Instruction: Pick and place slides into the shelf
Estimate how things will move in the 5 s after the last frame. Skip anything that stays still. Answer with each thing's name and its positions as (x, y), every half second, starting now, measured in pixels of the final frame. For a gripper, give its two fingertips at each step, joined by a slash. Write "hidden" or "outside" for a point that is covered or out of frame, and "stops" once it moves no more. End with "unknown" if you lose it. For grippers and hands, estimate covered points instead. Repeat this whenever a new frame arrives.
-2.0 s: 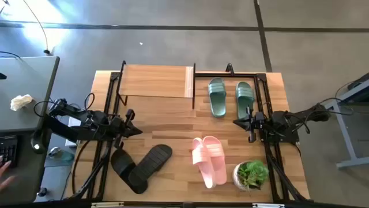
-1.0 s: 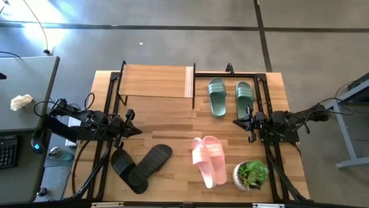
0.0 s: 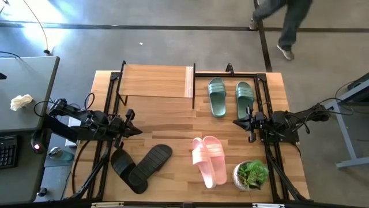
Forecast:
robot's left gripper: (142, 133)/(142, 133) (141, 129)/(141, 129) (141, 129)/(141, 129) (134, 130)/(134, 130) (160, 141)/(160, 141) (188, 149)/(188, 149) (194, 167)/(195, 168) (197, 158)/(200, 166) (195, 155)/(197, 162) (196, 153)/(198, 159) (196, 151)/(198, 154)
robot's right gripper: (233, 122)/(233, 122) (233, 121)/(233, 121) (240, 107)/(240, 107) (239, 106)/(239, 106) (239, 106)/(239, 106) (238, 107)/(238, 107) stops

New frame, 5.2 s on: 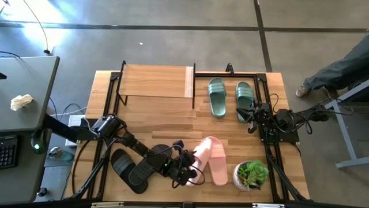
pink slide sandal: (199, 162) (191, 152) (180, 141) (168, 129) (160, 117) (167, 112) (166, 110) stops
robot's left gripper: (197, 152)/(197, 153) (196, 146)/(196, 146) (180, 131)/(180, 131) (163, 116)/(163, 116) (160, 109)/(160, 109) (165, 104)/(165, 104) (162, 104)/(162, 104) (162, 101)/(162, 102) (162, 100)/(163, 105) (162, 103)/(163, 111) (168, 127)/(170, 136)
robot's right gripper: (236, 109)/(236, 109) (236, 109)/(236, 109) (236, 110)/(236, 110) (236, 111)/(236, 111) (235, 111)/(235, 111) (235, 111)/(235, 111) (235, 113)/(235, 113) (235, 114)/(235, 114) (234, 114)/(234, 114) (234, 114)/(234, 114) (236, 125)/(236, 125)

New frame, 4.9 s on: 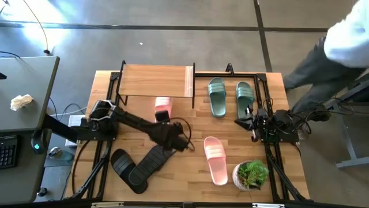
pink slide sandal: (216, 161) (216, 161) (216, 161) (216, 161) (216, 161) (216, 161) (216, 161) (214, 157) (210, 151) (198, 142) (203, 138)
robot's left gripper: (167, 122)/(169, 130) (174, 147)/(175, 157) (173, 142)/(175, 151) (186, 154)/(185, 164) (180, 149)/(180, 158) (176, 146)/(176, 156) (175, 148)/(176, 157) (175, 147)/(175, 157) (168, 145)/(169, 154) (162, 143)/(163, 152) (192, 175)/(187, 185)
robot's right gripper: (235, 122)/(235, 122) (239, 129)/(237, 124) (226, 139)/(225, 133) (222, 156)/(222, 150) (221, 157)/(221, 151) (217, 161)/(217, 155) (218, 160)/(217, 155) (216, 153)/(215, 149) (211, 143)/(211, 143) (199, 133)/(199, 133) (207, 133)/(207, 133)

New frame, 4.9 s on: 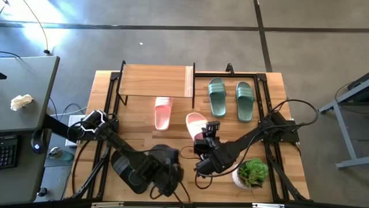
pink slide sandal: (201, 138) (209, 138) (194, 134) (185, 120) (183, 115) (183, 113) (183, 112) (183, 112) (183, 112) (183, 112) (183, 103)
robot's left gripper: (183, 166)/(181, 176) (190, 153)/(188, 161) (170, 140)/(170, 143) (163, 138)/(163, 141) (161, 140)/(160, 143) (159, 141)/(159, 144) (159, 141)/(158, 144) (158, 139)/(158, 142) (159, 138)/(159, 140) stops
robot's right gripper: (204, 130)/(204, 129) (215, 131)/(215, 131) (193, 127)/(193, 127) (186, 113)/(186, 113) (184, 106)/(184, 106) (182, 108)/(183, 106) (182, 112)/(184, 107) (195, 139)/(195, 136) (195, 144)/(195, 143) (186, 139)/(186, 139) (183, 127)/(183, 127)

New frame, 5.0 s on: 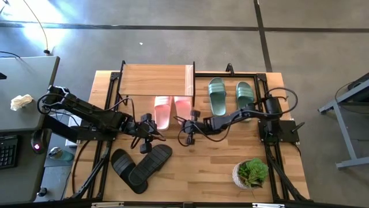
pink slide sandal: (183, 103) (183, 97) stops
robot's left gripper: (159, 136)/(159, 138) (159, 133)/(159, 136) (156, 118)/(157, 120) (156, 109)/(157, 111) (160, 103)/(161, 105) (162, 103)/(163, 105) (156, 113)/(157, 116) (148, 129)/(148, 131) (154, 124)/(155, 127) (158, 121)/(159, 123) (160, 113)/(162, 115)
robot's right gripper: (183, 126)/(183, 126) (184, 117)/(184, 117) (181, 120)/(181, 120) (183, 129)/(183, 129) (183, 130)/(183, 130) (183, 128)/(183, 128) (185, 129)/(185, 129) (191, 132)/(191, 132) (200, 119)/(200, 119) (198, 105)/(198, 105) (197, 102)/(197, 102)

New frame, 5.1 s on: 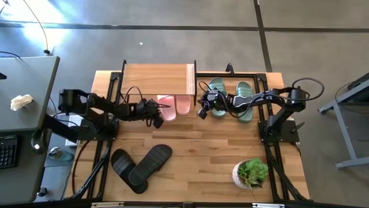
robot's left gripper: (160, 111)/(161, 113) (158, 104)/(160, 105) (159, 101)/(161, 103) (163, 100)/(164, 102) (161, 106)/(163, 107) (159, 106)/(161, 107) (160, 116)/(161, 118) (161, 124)/(162, 126) (157, 122)/(157, 124) stops
robot's right gripper: (197, 102)/(197, 102) (197, 102)/(197, 102) (196, 102)/(196, 102) (196, 103)/(196, 103) (196, 103)/(196, 103) (193, 120)/(193, 120) (190, 127)/(189, 122) (183, 126)/(182, 121) (181, 121)/(180, 116) (178, 119)/(177, 117) (179, 114)/(179, 114)

